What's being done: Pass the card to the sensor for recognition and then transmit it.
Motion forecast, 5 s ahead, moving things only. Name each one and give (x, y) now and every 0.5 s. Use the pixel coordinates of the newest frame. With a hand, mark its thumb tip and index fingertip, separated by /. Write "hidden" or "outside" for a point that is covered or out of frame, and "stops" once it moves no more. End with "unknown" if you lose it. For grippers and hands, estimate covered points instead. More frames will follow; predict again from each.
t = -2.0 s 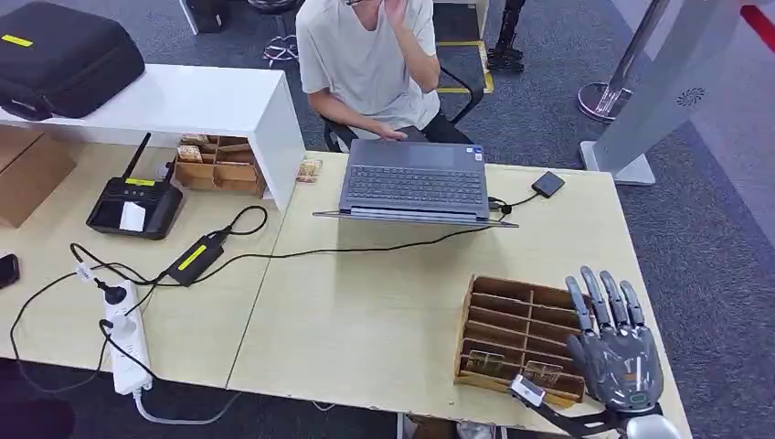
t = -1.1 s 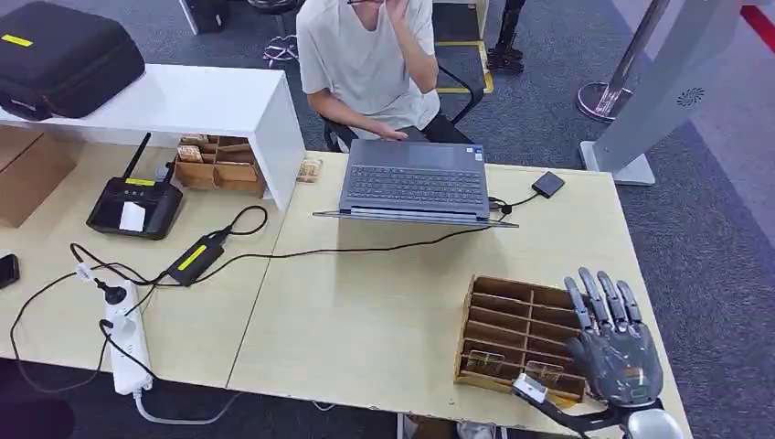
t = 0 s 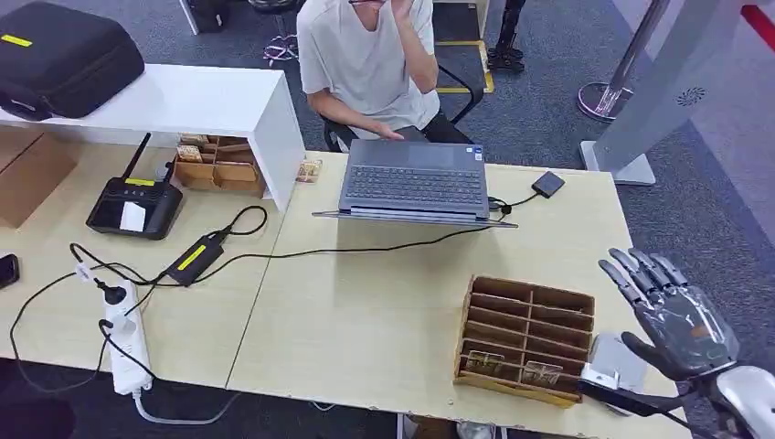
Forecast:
small yellow card in clear case: (556, 310) (556, 310) (556, 310) (556, 310) (553, 309) (540, 303) stops
robot hand: (624, 336)/(602, 262) (618, 346)/(591, 268) (622, 350)/(593, 270) (624, 343)/(593, 264) (597, 327)/(566, 252) (578, 320)/(546, 247) (575, 326)/(541, 252) (572, 332)/(535, 257) (567, 322)/(541, 270) (562, 311)/(547, 283) (560, 306)/(548, 288)
human hand on the right: (391, 0)/(400, 0) (392, 0)/(401, 0) (398, 0)/(409, 0) (407, 0)/(425, 0) (399, 0)/(417, 0) (392, 0)/(405, 0) (392, 0)/(404, 0) (391, 0)/(403, 0) (389, 1)/(400, 0) stops

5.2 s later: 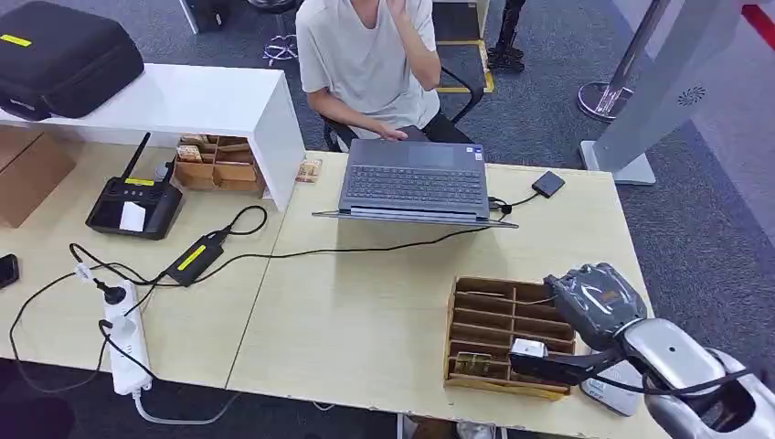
small yellow card in clear case: (536, 302) (536, 300) (533, 293) (530, 287) (526, 258) (529, 172) (522, 149) (484, 138) (400, 145) (315, 153) (311, 165)
robot hand: (559, 306)/(547, 287) (550, 302)/(539, 287) (546, 297)/(535, 282) (541, 291)/(530, 276) (538, 267)/(529, 253) (538, 184)/(532, 172) (538, 159)/(532, 146) (543, 151)/(538, 127) (556, 168)/(552, 119) (569, 184)/(566, 112) outside
human hand on the right: (386, 0)/(394, 0) (389, 0)/(396, 0) (388, 0)/(395, 0) (387, 0)/(395, 0) (387, 0)/(395, 0) (423, 50)/(440, 36) (474, 101)/(491, 92) (475, 132)/(488, 128) (400, 136)/(405, 135) (325, 139)/(321, 142) (322, 151)/(315, 155)

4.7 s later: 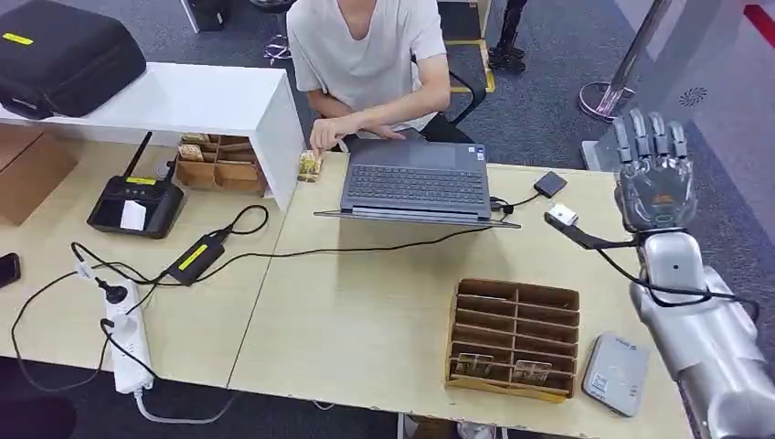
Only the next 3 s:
human hand on the right: (321, 149)/(315, 154) (323, 152)/(315, 155) (357, 103)/(344, 98) (383, 117)/(380, 123) (409, 130)/(416, 148) (418, 136)/(429, 156) (417, 137)/(427, 153)

